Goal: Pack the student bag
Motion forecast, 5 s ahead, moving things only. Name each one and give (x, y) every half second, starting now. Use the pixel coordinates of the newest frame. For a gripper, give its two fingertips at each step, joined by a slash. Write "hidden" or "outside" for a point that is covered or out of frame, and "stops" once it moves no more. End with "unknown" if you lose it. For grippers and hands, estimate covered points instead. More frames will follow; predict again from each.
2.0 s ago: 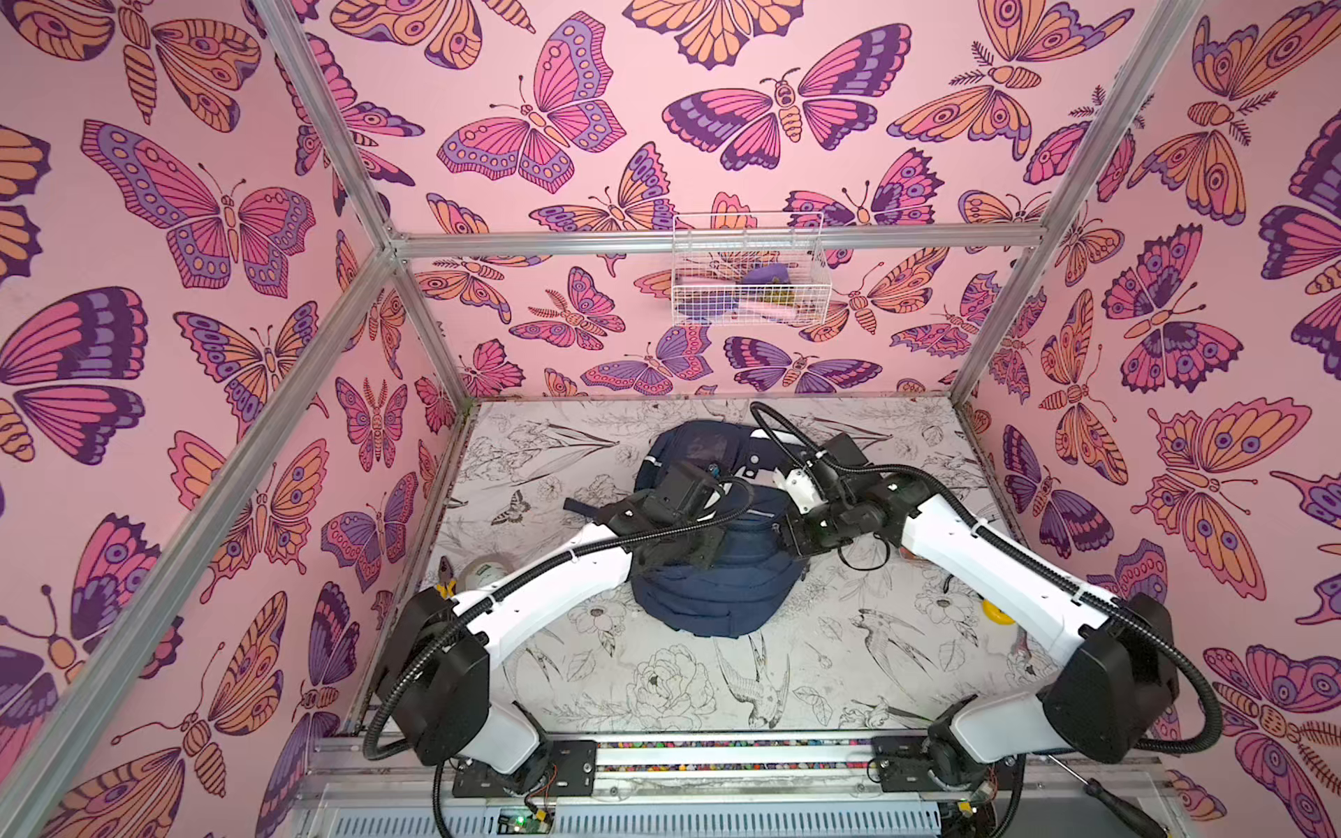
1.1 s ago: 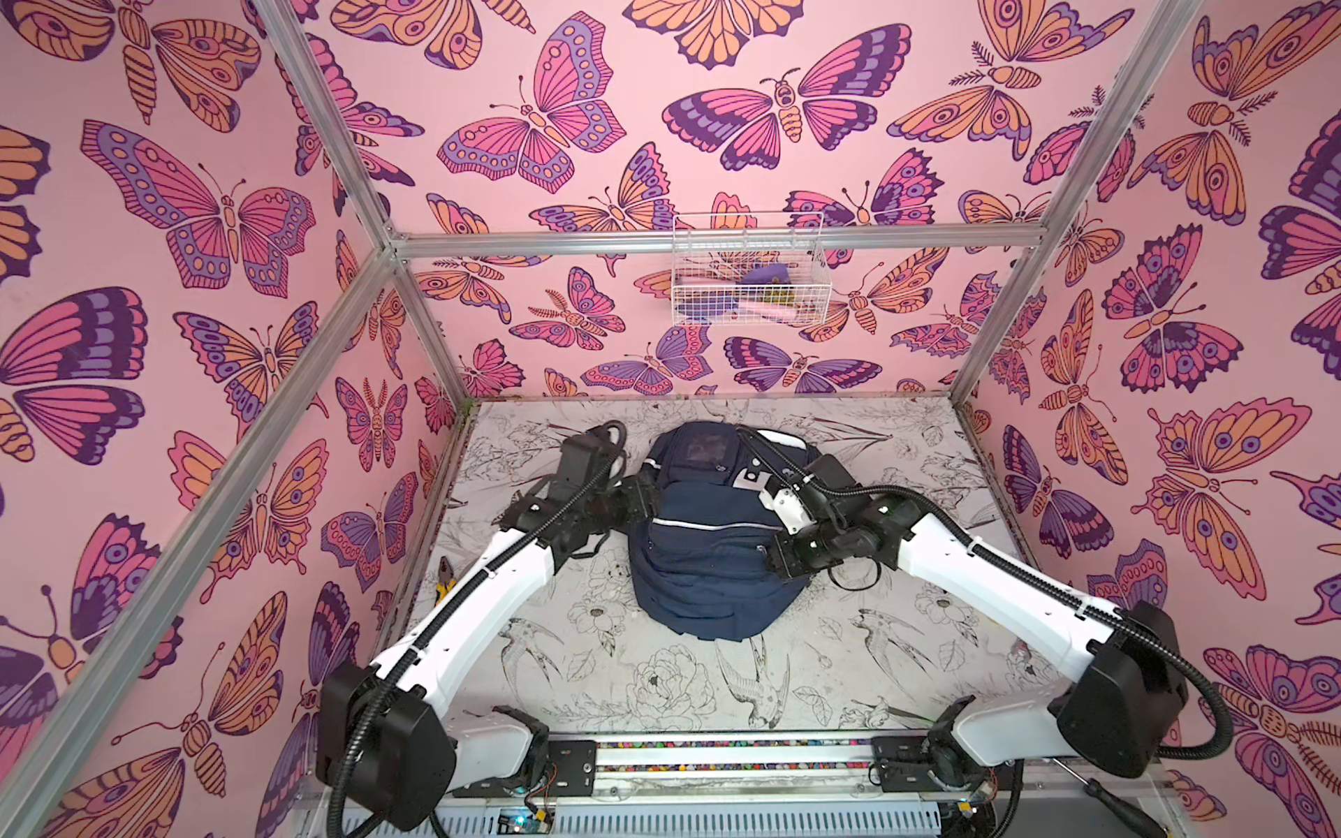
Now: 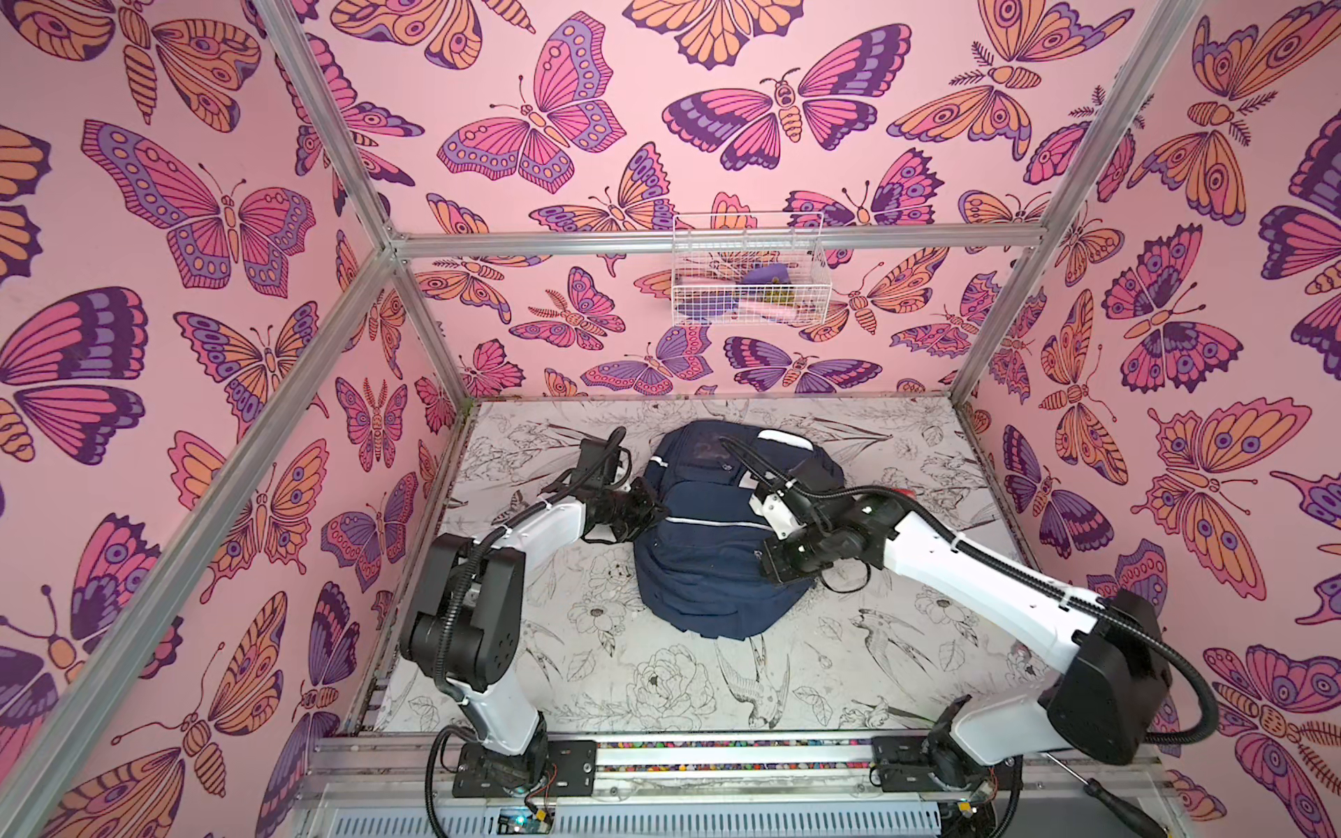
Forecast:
right gripper: (763, 572)/(771, 582) (727, 564)/(735, 572) (745, 558)/(754, 568) (753, 557)/(762, 567) (739, 563)/(747, 573) (704, 556)/(712, 567) (755, 538)/(765, 552) (813, 523)/(830, 540) (882, 520)/(921, 538) stops

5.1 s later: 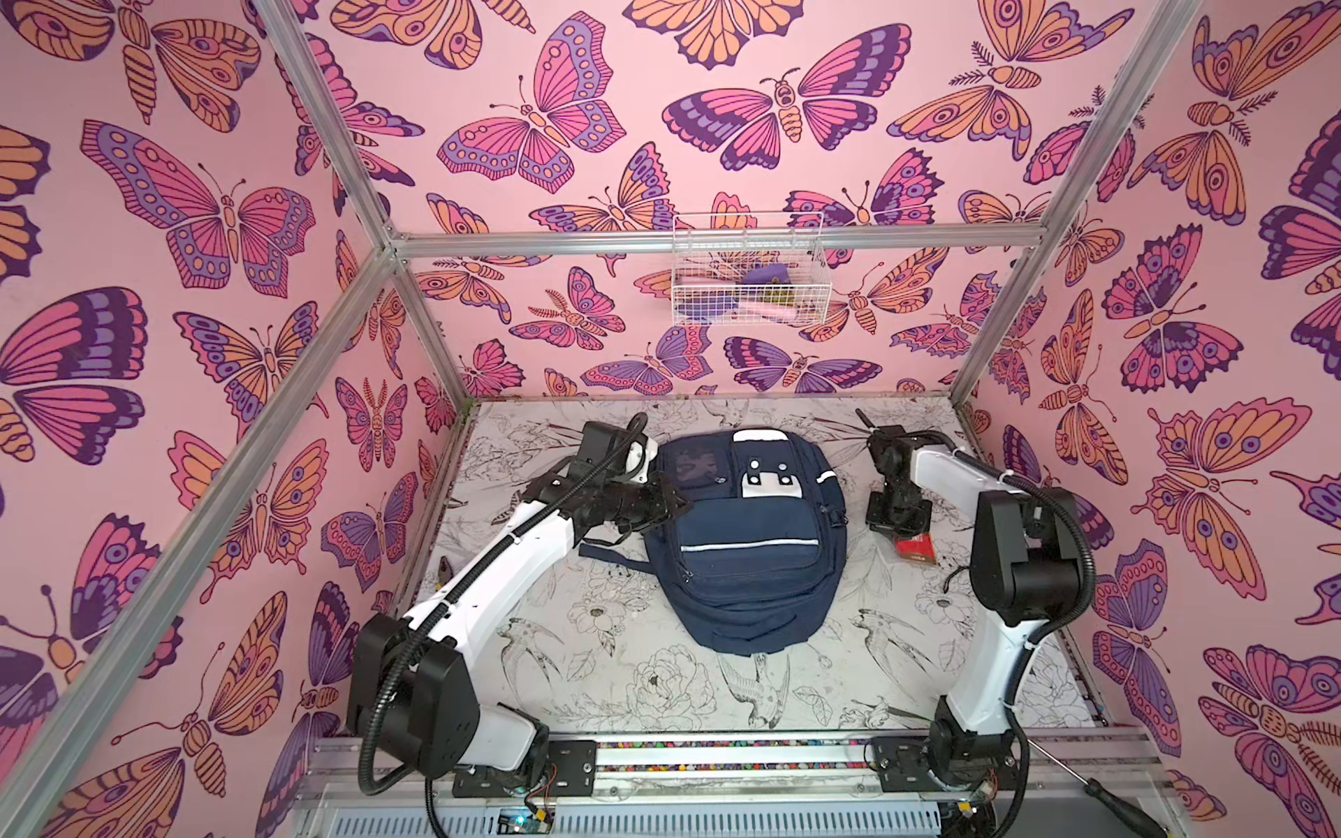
flat red packet: (909, 528) (903, 530) (804, 503) (756, 493) (740, 495) (725, 496) (717, 492) (707, 480) (707, 474) (761, 489) (826, 508)
left gripper: (685, 499)/(679, 513) (679, 507)/(673, 522) (688, 477)/(683, 496) (692, 466)/(687, 486) (693, 468)/(686, 486) (693, 471)/(685, 486) (683, 471)/(677, 483) (669, 466)/(665, 478) (668, 463)/(664, 476) (696, 502)/(688, 515) (730, 550)/(717, 565)
right gripper: (882, 532)/(916, 538) (884, 528)/(909, 532) (808, 519)/(821, 525) (772, 518)/(781, 522) (763, 522)/(772, 522) (754, 526)/(764, 522) (786, 493)/(794, 509) (765, 477)/(771, 493) (750, 479)/(756, 489) (800, 493)/(805, 502) (865, 511)/(869, 519)

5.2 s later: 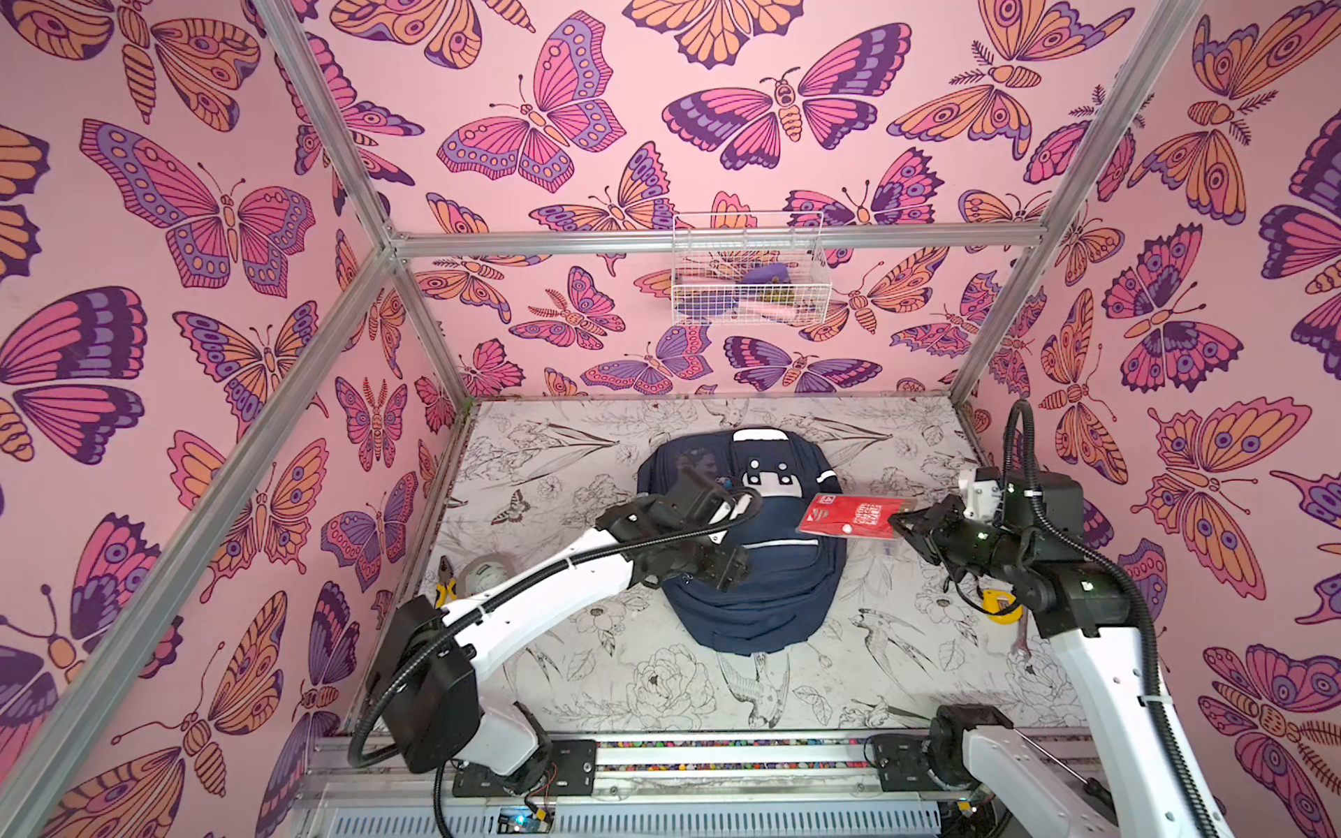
flat red packet: (853, 515) (859, 546) (857, 555) (827, 559) (813, 558) (804, 564) (774, 557) (751, 544) (743, 541) stops
left gripper: (744, 570)/(729, 585) (753, 584)/(738, 597) (754, 582)/(740, 595) (748, 566)/(736, 577) (742, 557)/(730, 568) (740, 549)/(727, 560) (740, 546)/(727, 556) (738, 546)/(725, 557) (735, 549)/(723, 560) stops
right gripper: (891, 517)/(895, 526) (894, 546)/(899, 554) (893, 553)/(897, 561) (862, 554)/(867, 563) (853, 555)/(857, 564) (842, 561)/(846, 570) (807, 553)/(811, 561) (782, 537)/(788, 547) (784, 545)/(791, 563) (811, 545)/(815, 568) (855, 537)/(872, 559)

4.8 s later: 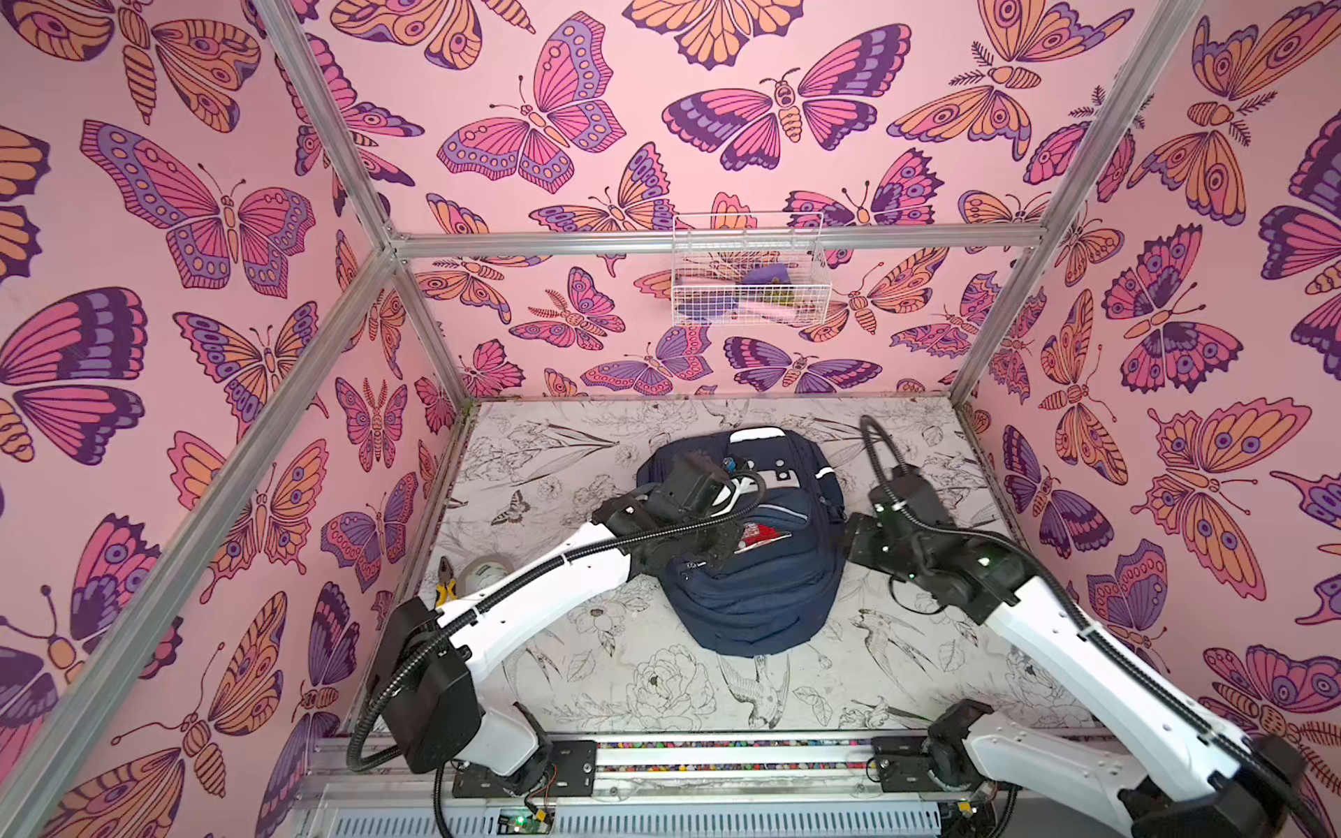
clear plastic case: hidden (882, 515) (879, 505) (876, 494) (858, 494) (781, 533) (749, 546) (733, 533) (707, 514) (681, 494) (683, 473)
left gripper: (729, 553)/(717, 564) (723, 551)/(710, 561) (727, 543)/(714, 552) (732, 535)/(718, 544) (736, 525)/(722, 535) (739, 511)/(730, 528) (740, 506)/(733, 525) (720, 502)/(714, 517) (687, 493)/(682, 506) (654, 484)/(650, 494) (652, 465)/(647, 478)
right gripper: (846, 532)/(846, 555) (867, 545)/(909, 564) (867, 533)/(899, 546) (866, 521)/(888, 528) (852, 520)/(867, 521) (787, 561)/(800, 557) (759, 576)/(772, 569) (753, 555)/(764, 556) (743, 522)/(753, 536) (733, 490)/(742, 515) (712, 480)/(719, 499)

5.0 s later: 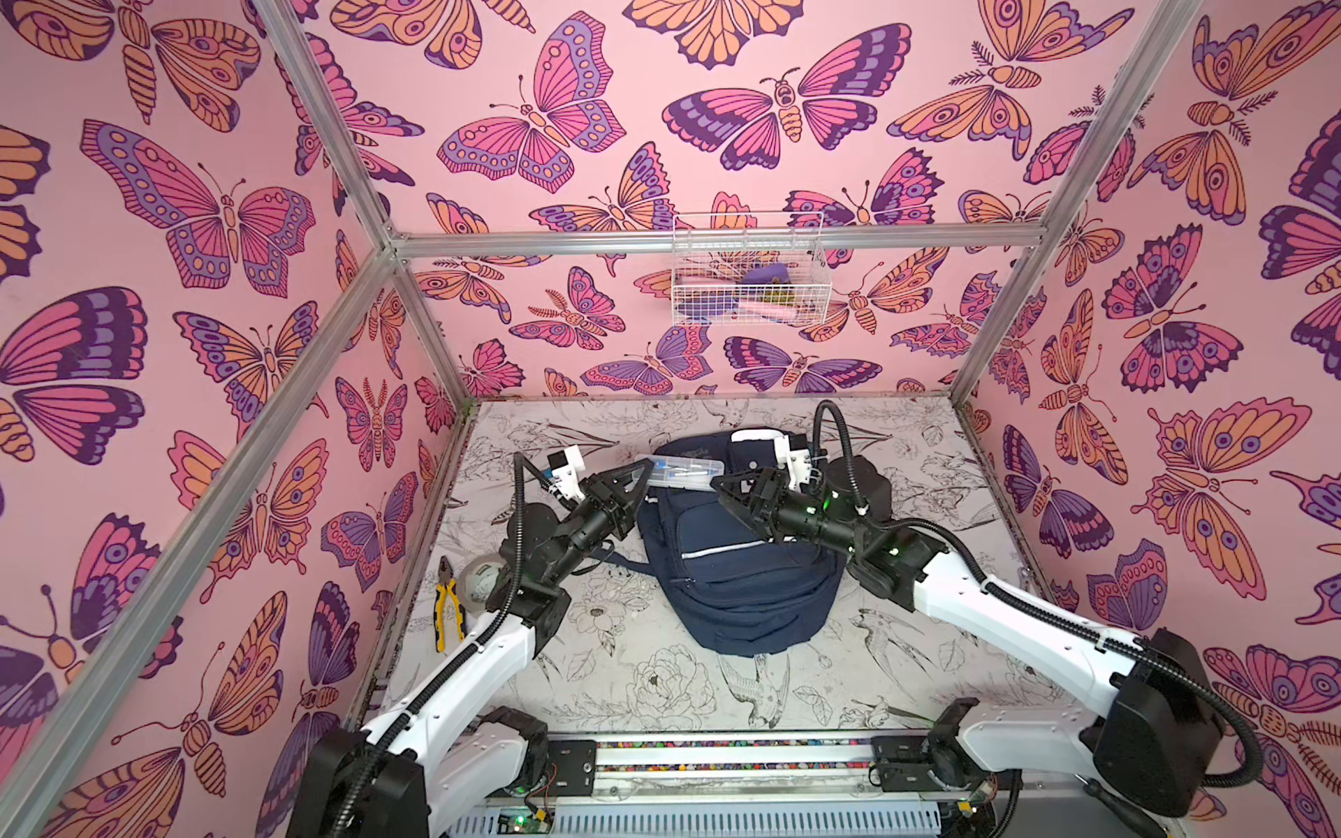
clear plastic case: (683, 473) (679, 471) (714, 463) (808, 497) (841, 530) (842, 559) (842, 568) (810, 561) (780, 538) (769, 528) hidden
left gripper: (652, 465)/(647, 478) (647, 463)/(643, 476) (647, 476)/(654, 494) (677, 476)/(674, 495) (742, 553)/(727, 565) (768, 590)/(751, 603) (772, 579)/(757, 591) (759, 564)/(745, 576) (747, 553)/(734, 563) (739, 548)/(727, 559) (735, 545)/(722, 556)
right gripper: (712, 480)/(719, 499) (698, 465)/(704, 476) (738, 457)/(742, 467) (831, 492)/(837, 502) (860, 521)/(866, 532) (863, 546)/(869, 557) (861, 555)/(868, 566) (828, 552)/(835, 563) (795, 533)/(801, 544) (772, 520)/(778, 533) (762, 514)/(769, 529)

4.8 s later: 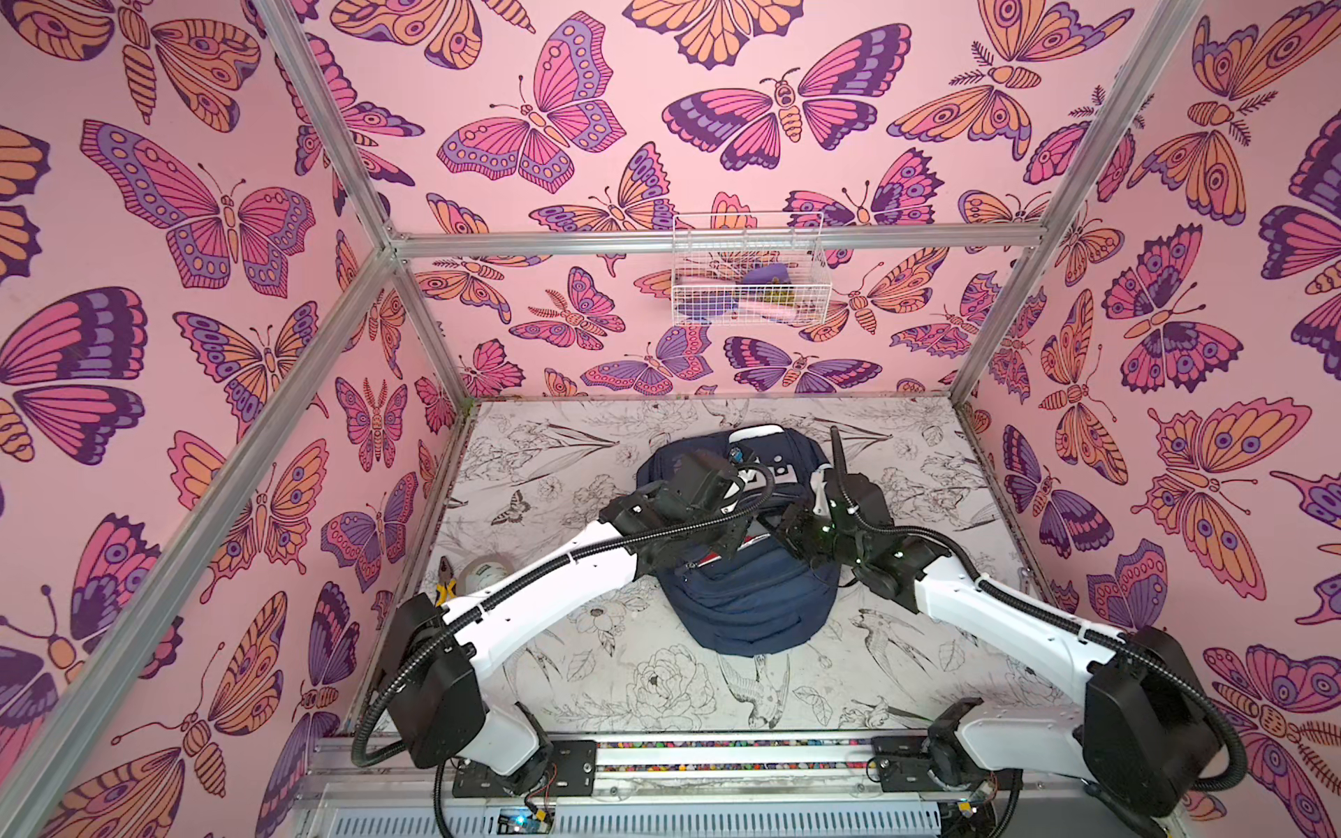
left gripper: (735, 547)/(723, 557) (733, 543)/(721, 553) (730, 544)/(717, 554) (726, 545)/(713, 555) (727, 536)/(714, 547) (708, 518)/(697, 532) (676, 516)/(669, 534) (669, 536)/(661, 552) stops
right gripper: (761, 515)/(767, 528) (765, 511)/(771, 530) (762, 522)/(769, 540) (759, 532)/(767, 549) (802, 546)/(806, 567) (832, 566)/(835, 589) (789, 589)/(794, 611) (718, 596)/(724, 615) (680, 587)/(686, 603) (662, 577)/(668, 589) (649, 562)/(655, 572)

